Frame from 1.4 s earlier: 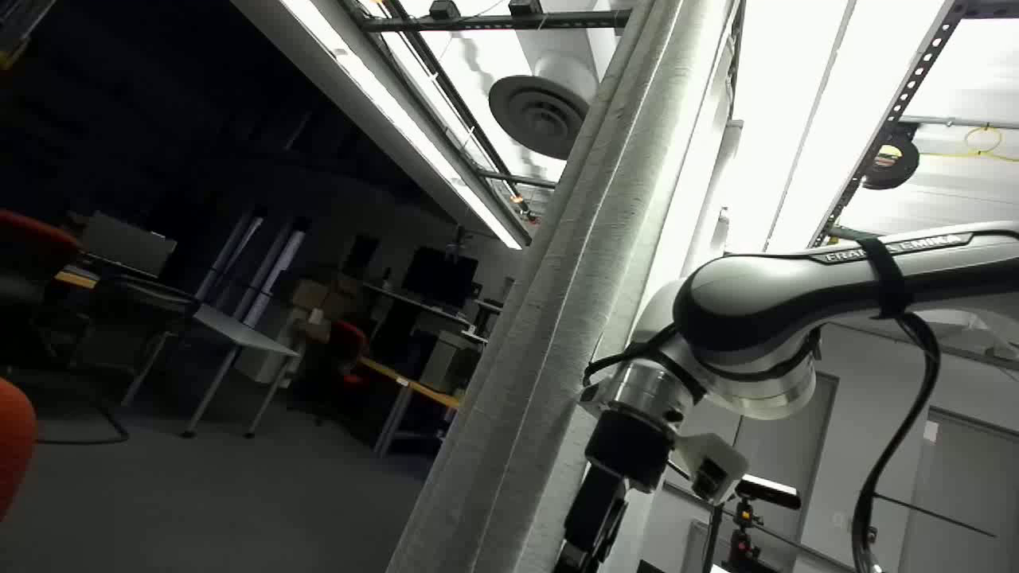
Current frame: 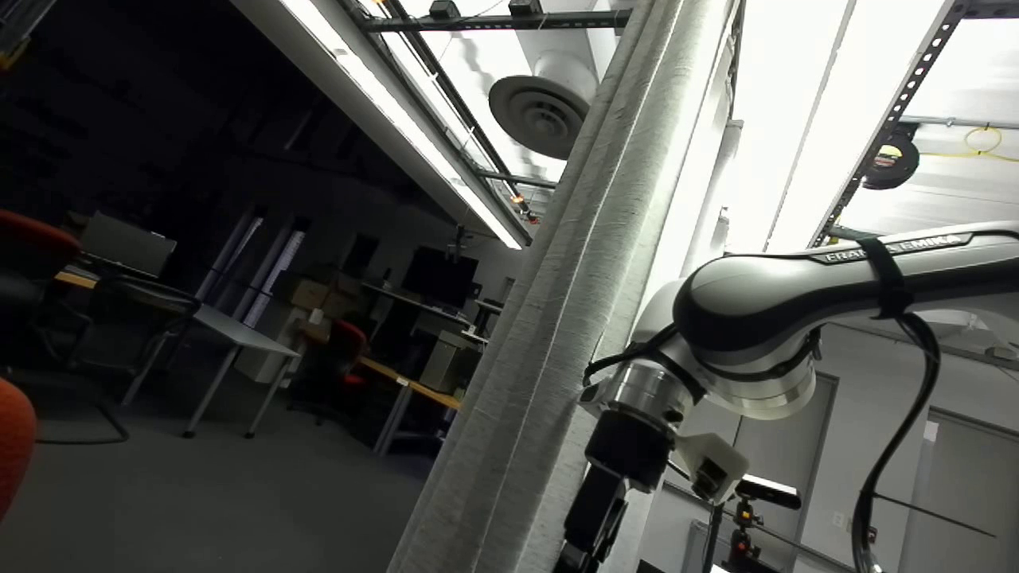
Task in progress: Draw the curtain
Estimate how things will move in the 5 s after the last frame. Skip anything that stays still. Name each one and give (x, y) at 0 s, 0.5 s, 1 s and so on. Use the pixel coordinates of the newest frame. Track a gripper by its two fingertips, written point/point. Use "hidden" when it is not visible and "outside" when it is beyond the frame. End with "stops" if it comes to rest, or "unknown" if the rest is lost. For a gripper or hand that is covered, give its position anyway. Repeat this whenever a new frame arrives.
grey curtain: (592, 310) (592, 310) (592, 310) (592, 310) (592, 310) (592, 310) (592, 310) (591, 310) (587, 310) (577, 312) (569, 313)
gripper: outside outside (573, 550)/(553, 556) (576, 482)/(564, 498) (613, 368)/(610, 382) (623, 356)/(621, 371) (620, 347)/(616, 360) (610, 307)/(591, 306) (599, 302)/(571, 294) (545, 302)/(519, 289) (513, 299)/(501, 294)

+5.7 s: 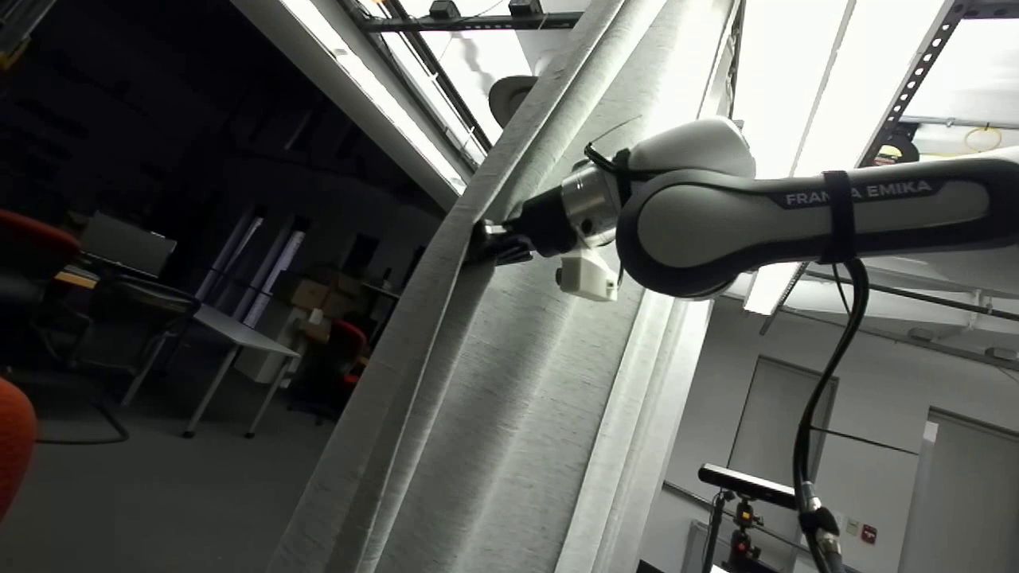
grey curtain: (541, 309) (475, 299) (408, 289) (350, 277) (340, 272) (335, 269) (332, 268) (327, 266) stops
gripper: (453, 266)/(452, 266) (361, 157)/(360, 156) (260, 30)/(258, 29) outside outside outside outside stops

